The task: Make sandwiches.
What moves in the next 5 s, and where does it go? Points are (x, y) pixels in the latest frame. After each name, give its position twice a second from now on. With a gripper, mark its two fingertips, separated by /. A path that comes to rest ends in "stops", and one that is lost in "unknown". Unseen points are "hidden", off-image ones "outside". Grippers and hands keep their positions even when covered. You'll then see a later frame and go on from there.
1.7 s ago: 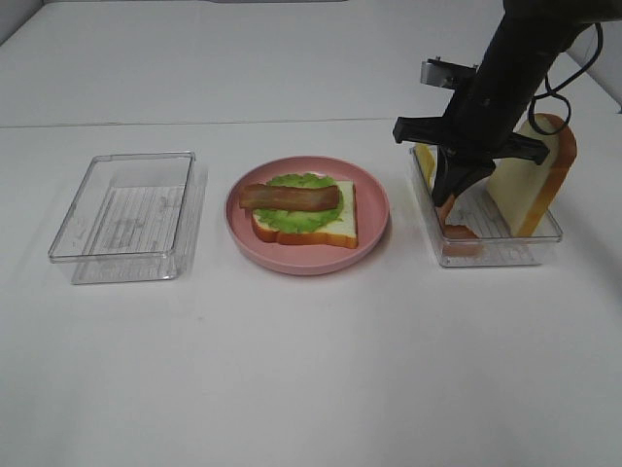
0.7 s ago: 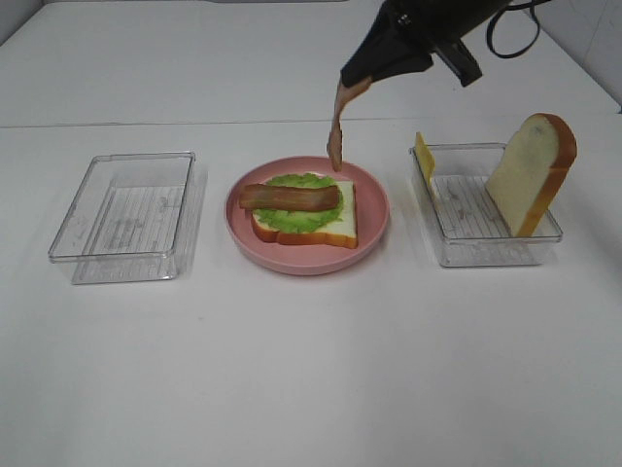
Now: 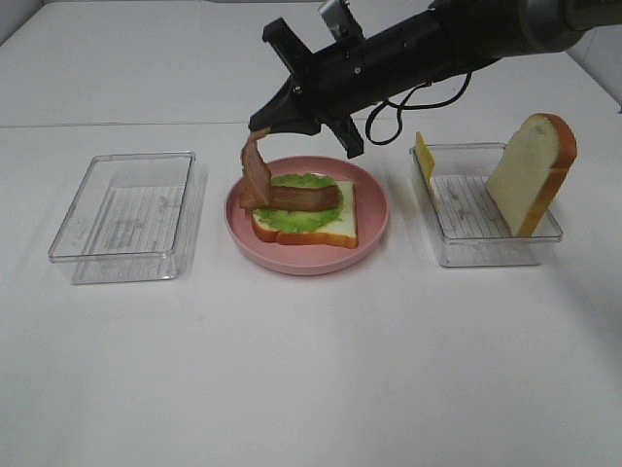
bacon strip: (256, 168) (281, 186) (307, 200) (317, 211) (322, 215) stops
black robot gripper: (250, 127)/(256, 132) (297, 167)/(304, 170) (312, 180)/(342, 190) (322, 156)/(373, 173) (367, 121)/(422, 138) (404, 124)/(456, 135) (406, 149)/(452, 153) (410, 154)/(447, 157) (414, 159)/(441, 160) (418, 164)/(437, 164) (423, 155)/(433, 153)

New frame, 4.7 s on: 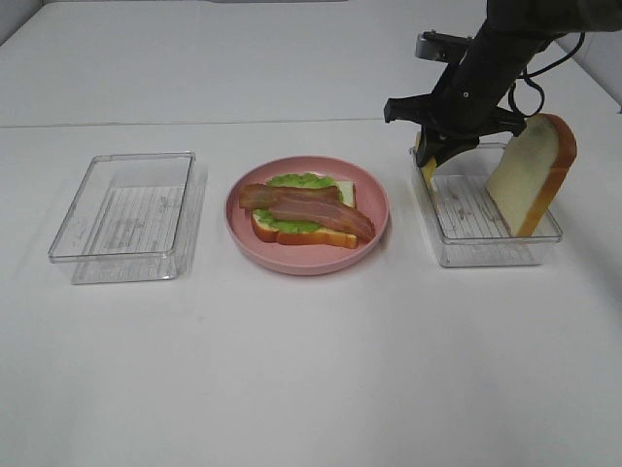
yellow cheese slice: (426, 163) (430, 144) (365, 128) (296, 150) (285, 175) (298, 183) (315, 198) stops
black robot gripper: (420, 166)/(434, 166) (426, 142)/(434, 139) (364, 120)/(370, 118) (294, 140)/(300, 139) (283, 166)/(290, 164) (304, 173)/(312, 172) (303, 177)/(354, 183) (366, 123)/(427, 137) (496, 102)/(565, 114) (507, 136)/(576, 142) (524, 157)/(573, 156)

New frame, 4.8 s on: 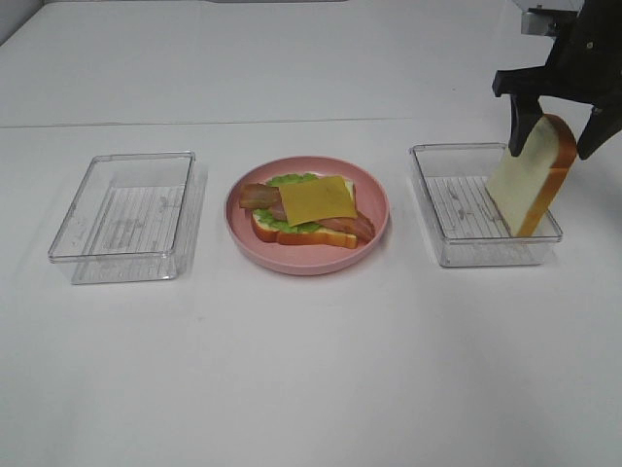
white bread slice: (532, 174) (527, 171) (523, 125) (381, 117) (294, 127) (288, 162) (292, 184) (298, 191) stops
black robot gripper: (514, 156)/(582, 159) (536, 155)/(560, 150) (535, 108)/(558, 103) (395, 104)/(417, 109) (310, 115)/(331, 126) (306, 151)/(327, 161) (303, 168)/(338, 189) (328, 174)/(386, 194) outside outside outside

